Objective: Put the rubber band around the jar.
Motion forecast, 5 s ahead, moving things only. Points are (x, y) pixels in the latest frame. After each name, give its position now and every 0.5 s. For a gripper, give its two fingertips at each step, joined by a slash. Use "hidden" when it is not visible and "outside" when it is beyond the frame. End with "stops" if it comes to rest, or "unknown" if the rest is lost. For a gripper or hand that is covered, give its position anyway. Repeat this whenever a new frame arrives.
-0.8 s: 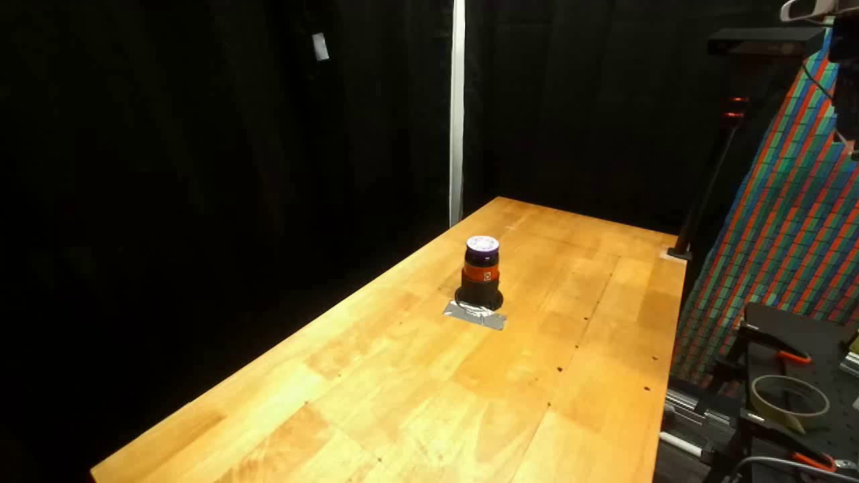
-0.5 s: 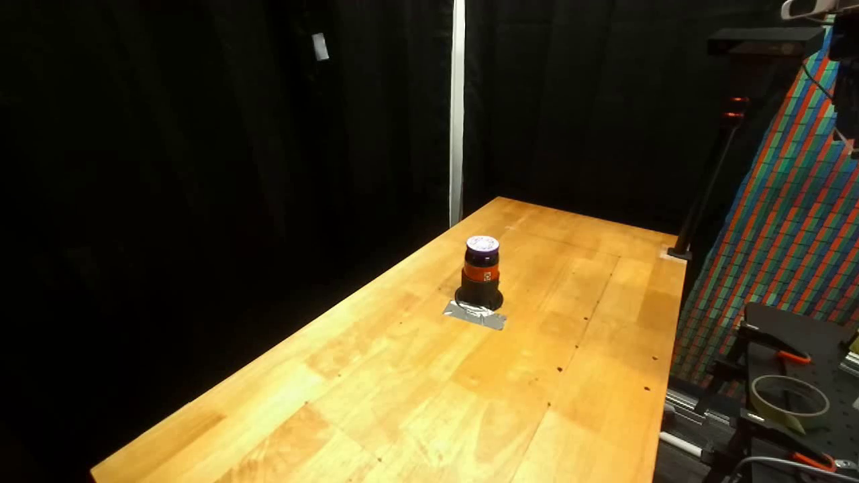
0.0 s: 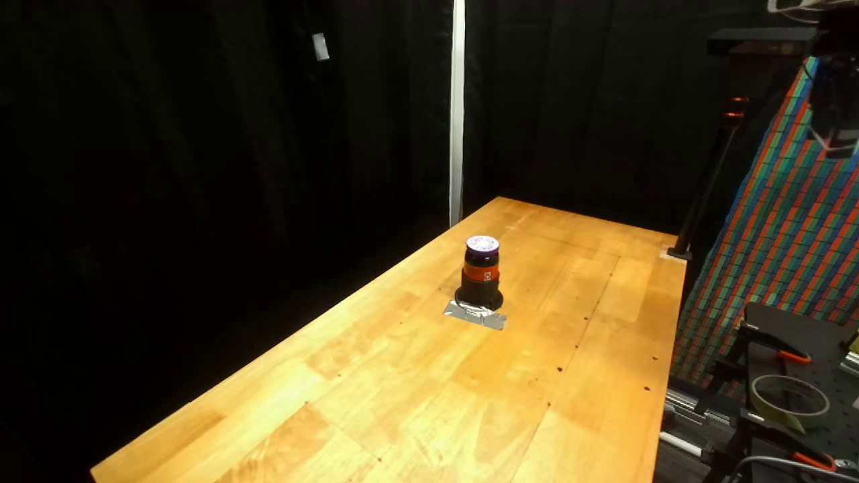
thin rubber band: (839, 156) (679, 156) (599, 177) (525, 200) (472, 223) (475, 239) (476, 246) (472, 248) (473, 251) (483, 253) (493, 257)
gripper: (814, 137)/(833, 156) (672, 138)/(678, 161) (542, 170)/(532, 190) (487, 198)/(470, 216) (480, 213)/(464, 231) (484, 231)/(468, 251) (485, 238)/(469, 257) (480, 237)/(463, 255) (481, 244)/(464, 263) (498, 245)/(481, 263) (524, 253)/(510, 270)

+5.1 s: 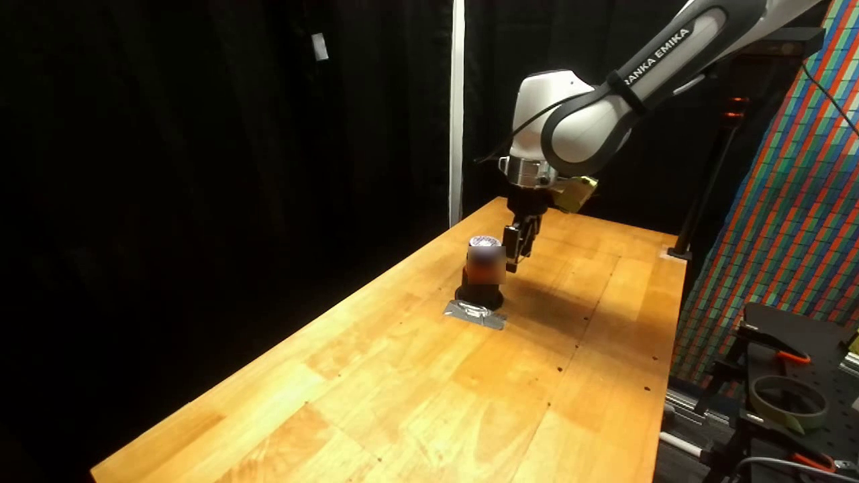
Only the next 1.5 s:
gripper: (525, 255)/(512, 271) (520, 260)/(516, 266) (525, 244)/(524, 245) (535, 254)/(534, 257)

